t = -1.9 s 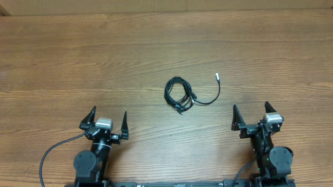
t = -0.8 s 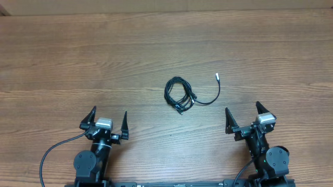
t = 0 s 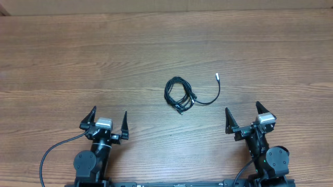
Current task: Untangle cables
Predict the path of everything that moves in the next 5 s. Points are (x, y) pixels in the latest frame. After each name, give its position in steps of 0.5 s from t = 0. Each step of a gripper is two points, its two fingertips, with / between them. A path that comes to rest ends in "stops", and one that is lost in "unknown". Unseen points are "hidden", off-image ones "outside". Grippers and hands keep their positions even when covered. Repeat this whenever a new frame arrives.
robot's left gripper: (97, 108)/(125, 112) (96, 108)/(125, 113) (105, 78)/(133, 88) (143, 65)/(165, 77) (158, 81)/(170, 83) (170, 100)/(180, 96) (175, 105)/(182, 100) (161, 92)/(167, 91) (167, 80)/(175, 84) (164, 85)/(171, 88) (168, 92)/(168, 92)
robot's right gripper: (229, 109)/(256, 103) (229, 109)/(256, 103) (226, 111)/(254, 102) (226, 89)/(255, 79) (216, 81)/(229, 80) (223, 81)/(237, 83) (223, 81)/(238, 84) (221, 78)/(236, 81) (218, 81)/(233, 85) (218, 81)/(233, 85) (216, 80)/(231, 83)

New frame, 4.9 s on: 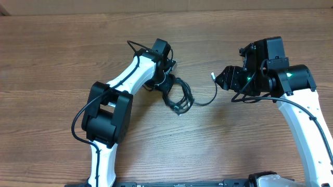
tangled black cable bundle: (182, 96) (189, 92) (194, 89) (189, 85) (189, 81) (189, 77) (182, 83) (180, 85) (184, 86) (194, 91) (195, 94)
robot's left gripper: (166, 90)/(167, 90) (188, 72)/(188, 72) (184, 76)/(184, 76) (181, 72)/(181, 72) (187, 70)/(187, 70) (181, 66)/(181, 66) (181, 79)/(181, 79) (182, 71)/(182, 71) (182, 69)/(182, 69) (167, 76)/(167, 76) (186, 93)/(189, 94)
robot's right gripper: (218, 81)/(233, 85) (212, 81)/(225, 82) (192, 79)/(201, 79) (187, 77)/(195, 82) (181, 69)/(189, 74) (201, 87)/(211, 91) (193, 88)/(206, 89) (185, 86)/(195, 86) (188, 89)/(188, 89) (202, 95)/(202, 95) (201, 97)/(201, 97)

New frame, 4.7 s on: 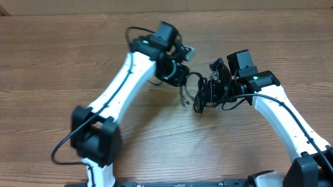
tangled black cable bundle: (198, 93) (193, 94) (189, 96) (187, 97) (187, 97) (186, 97) (189, 90) (190, 86) (192, 91) (197, 101) (197, 101)
robot's left gripper: (186, 83)/(186, 83) (162, 84)/(174, 84) (170, 83)/(180, 84) (172, 84)/(185, 85) (163, 78)/(174, 80) (170, 88)/(170, 88) (188, 81)/(188, 81) (185, 74)/(185, 74) (193, 71)/(193, 71) (167, 57)/(167, 57) (172, 82)/(178, 82)
robot's right gripper: (201, 97)/(201, 97) (205, 85)/(205, 85) (185, 96)/(200, 102) (213, 77)/(231, 87) (215, 80)/(232, 88) (215, 81)/(232, 88) (197, 81)/(208, 83) (194, 75)/(207, 81) (195, 79)/(206, 85) (219, 88)/(229, 93) (221, 81)/(235, 86)

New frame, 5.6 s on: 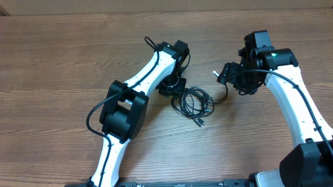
tangled black cable bundle: (197, 101) (198, 101) (189, 83) (189, 75) (191, 65) (203, 66) (216, 72) (215, 71) (202, 76) (191, 80) (191, 79)
robot's left gripper: (169, 98)/(177, 99) (175, 101)/(180, 102) (188, 83)/(188, 83) (188, 63)/(188, 63) (191, 59)/(191, 59) (189, 57)/(189, 57) (170, 62)/(170, 62) (174, 66)/(175, 66) (172, 66)/(176, 65) (177, 67)/(184, 68) (179, 71)/(189, 71)
robot's right gripper: (220, 81)/(237, 87) (220, 81)/(237, 87) (207, 79)/(220, 84) (199, 69)/(209, 75) (186, 60)/(197, 68) (219, 70)/(224, 73) (225, 69)/(236, 73) (214, 68)/(227, 67) (209, 80)/(209, 80) (199, 85)/(199, 85) (199, 85)/(199, 85)

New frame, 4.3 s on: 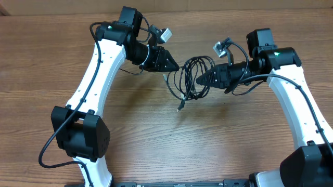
tangled black cable bundle: (191, 80) (191, 79) (190, 79) (189, 78) (186, 78) (186, 83) (186, 85) (186, 83) (186, 82) (182, 91) (176, 96)
robot's left gripper: (174, 68)/(179, 68) (186, 72)/(195, 73) (164, 68)/(173, 71) (178, 65)/(185, 70) (154, 66)/(154, 65) (129, 85)/(129, 85) (173, 78)/(183, 80) (185, 84)/(192, 84) (154, 77)/(155, 77) (108, 70)/(108, 70) (153, 73)/(165, 75)
robot's right gripper: (199, 81)/(199, 81) (199, 85)/(199, 85) (197, 82)/(197, 82) (195, 79)/(195, 79) (197, 92)/(197, 92) (207, 86)/(207, 86) (197, 81)/(197, 81) (197, 81)/(197, 81) (212, 87)/(212, 87) (240, 94)/(240, 94) (188, 84)/(188, 84)

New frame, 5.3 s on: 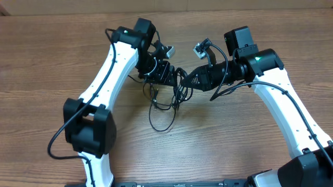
tangled black cable bundle: (170, 95) (173, 92) (169, 88) (160, 84) (156, 80) (170, 79) (175, 79) (172, 83) (173, 88) (179, 85) (178, 80)
robot's left gripper: (165, 83)/(176, 84) (177, 84)/(187, 84) (165, 79)/(165, 79) (151, 70)/(151, 70) (157, 75)/(157, 75) (171, 72)/(171, 71) (169, 70)/(169, 70) (171, 74)/(171, 74) (174, 74)/(174, 74) (172, 72)/(172, 72) (156, 79)/(156, 79)
robot's right gripper: (184, 84)/(184, 84) (181, 80)/(181, 80) (224, 76)/(224, 76) (194, 66)/(206, 66) (174, 66)/(186, 68) (196, 74)/(205, 77) (199, 70)/(211, 72) (184, 63)/(192, 65) (174, 66)/(178, 67) (200, 72)/(200, 72) (208, 62)/(208, 62)

